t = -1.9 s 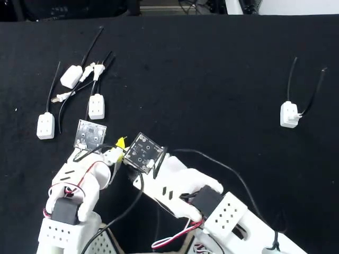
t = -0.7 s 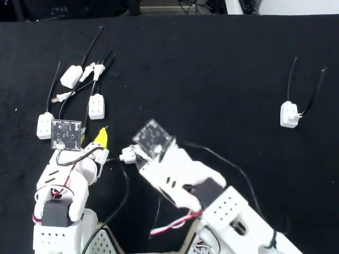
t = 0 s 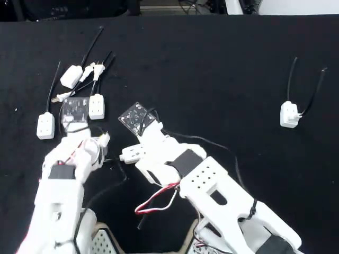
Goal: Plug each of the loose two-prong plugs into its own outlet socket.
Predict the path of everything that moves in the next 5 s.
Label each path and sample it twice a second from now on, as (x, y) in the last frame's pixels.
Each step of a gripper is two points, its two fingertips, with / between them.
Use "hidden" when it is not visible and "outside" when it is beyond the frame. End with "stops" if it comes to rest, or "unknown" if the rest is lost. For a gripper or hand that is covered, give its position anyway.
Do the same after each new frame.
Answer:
white outlet socket with black cord: (133, 153) (138, 152) (143, 151) (145, 150) (144, 151) (147, 151) (149, 151) (148, 154) (148, 156) (148, 159) (147, 166)
white two-prong plug with black cord: hidden hidden hidden hidden (156, 143) (160, 142) (160, 142) (160, 148) (162, 157) (164, 166) hidden
left gripper: (85, 139)/(100, 139) (94, 141)/(109, 142) (102, 144)/(118, 144) (104, 149)/(120, 149) (98, 158)/(112, 157) (98, 158)/(112, 157) (98, 158)/(112, 157) (96, 158)/(110, 156) (92, 158)/(106, 155) (89, 157)/(103, 155) (76, 157)/(90, 152)
right gripper: (141, 155)/(147, 147) (145, 153)/(151, 145) (150, 151)/(155, 144) (151, 148)/(158, 141) (150, 143)/(158, 136) (154, 138)/(163, 133) (154, 139)/(163, 134) (153, 146)/(161, 140) (153, 154)/(161, 148) (153, 162)/(160, 155) (151, 170)/(157, 161)

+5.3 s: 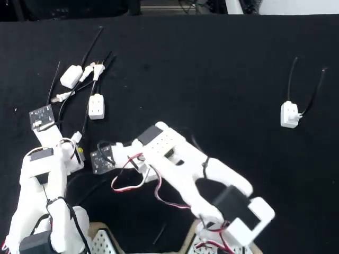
white outlet socket with black cord: (147, 170) (199, 123) (238, 105) (254, 107) (255, 107) (254, 108) hidden (254, 108) stops
white two-prong plug with black cord: hidden (211, 117) (227, 117) (241, 116) (242, 116) (242, 116) hidden (242, 116) stops
left gripper: (69, 156)/(82, 151) (69, 156)/(82, 151) (69, 156)/(82, 151) (69, 156)/(82, 151) (69, 156)/(82, 151) (69, 156)/(82, 151) (69, 156)/(82, 151) (65, 144)/(79, 139) (54, 114)/(74, 109) (38, 115)/(59, 109) (37, 126)/(57, 122)
right gripper: (150, 175)/(155, 165) (197, 129)/(206, 125) (232, 112)/(244, 112) (247, 111)/(260, 112) (247, 106)/(262, 108) (235, 95)/(253, 96) (197, 104)/(212, 101) (164, 130)/(177, 124) (164, 135)/(177, 130) stops

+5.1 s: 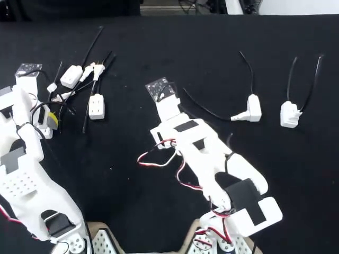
white outlet socket with black cord: (46, 126) (39, 126) (47, 134) (66, 146) (85, 159) (104, 163) (125, 162) (126, 164) (106, 178) (105, 182) (110, 181)
left gripper: (37, 128)/(57, 124) (32, 124)/(51, 120) (37, 129)/(55, 125) (50, 140)/(67, 137) (63, 150)/(78, 148) (84, 158)/(98, 157) (108, 163)/(123, 166) (107, 141)/(120, 140) (78, 149)/(95, 143) (59, 167)/(81, 157) (91, 174)/(102, 174)
right gripper: (164, 137)/(176, 131) (164, 137)/(176, 131) (164, 137)/(176, 131) (164, 137)/(176, 131) (164, 137)/(176, 131) (171, 133)/(184, 128) (182, 128)/(196, 124) (184, 127)/(198, 123) (184, 127)/(198, 123) (185, 127)/(199, 123) (190, 125)/(204, 122)

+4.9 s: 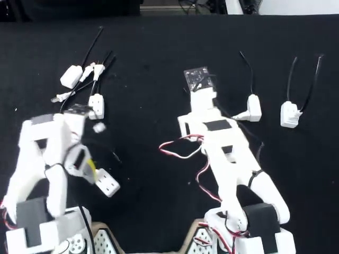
white outlet socket with black cord: (106, 183) (125, 173) (125, 176) (128, 173) (132, 156) stops
white two-prong plug with black cord: (63, 97) (63, 97) (63, 97) (63, 97) (63, 97) (63, 97) (63, 97) (63, 97) (63, 98) (64, 97) (47, 104)
white two-prong plug with black cord: (99, 70) (99, 70) (99, 70) (99, 70) (99, 70) (99, 70) (99, 70) (99, 70) (98, 70) (98, 70) (86, 97)
white outlet socket with black cord: (96, 106) (96, 106) (96, 106) (96, 106) (96, 106) (96, 106) (96, 106) (96, 106) (96, 106) (96, 106) (98, 116)
left gripper: (85, 177)/(96, 177) (114, 163)/(128, 161) (112, 163)/(125, 161) (116, 174)/(128, 178) (116, 161)/(134, 162) (89, 137)/(106, 136) (56, 107)/(71, 102) (57, 101)/(66, 88) (61, 102)/(66, 93) (58, 99)/(61, 93) (39, 104)/(43, 97)
right gripper: (190, 125)/(204, 122) (191, 124)/(205, 121) (192, 124)/(206, 121) (192, 124)/(206, 121) (192, 124)/(206, 121) (192, 124)/(206, 121) (189, 125)/(203, 122) (183, 128)/(197, 124) stops

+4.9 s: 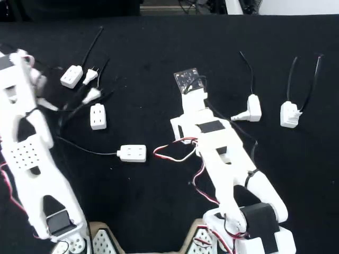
white two-prong plug with black cord: (91, 76) (82, 83) stops
white two-prong plug with black cord: (92, 95) (59, 106) stops
right gripper: (183, 128)/(197, 124) (183, 128)/(197, 124) (183, 128)/(197, 124) (183, 128)/(197, 124) (183, 128)/(197, 124) (183, 128)/(197, 124) (183, 128)/(197, 124) (183, 128)/(197, 124) (183, 128)/(197, 124) (183, 128)/(197, 124) (192, 128)/(206, 124)

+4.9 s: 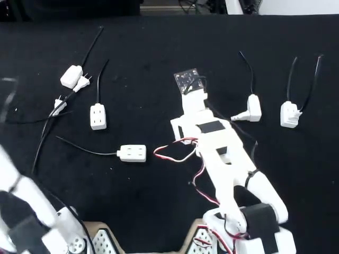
left gripper: outside (124, 113)/(131, 111) (148, 119)/(160, 120) (160, 127)/(177, 129) (111, 137)/(127, 134) (94, 139)/(107, 135) (90, 137)/(101, 131) (90, 137)/(101, 131) (92, 137)/(104, 132) (95, 138)/(107, 133) (96, 138)/(109, 134)
right gripper: (183, 128)/(197, 124) (231, 128)/(246, 126) (244, 137)/(259, 137) (242, 144)/(257, 144) (211, 135)/(227, 133) (169, 125)/(184, 121) (162, 124)/(176, 123) (169, 121)/(178, 120) (178, 133)/(185, 130) (186, 145)/(192, 139) (187, 150)/(192, 144)

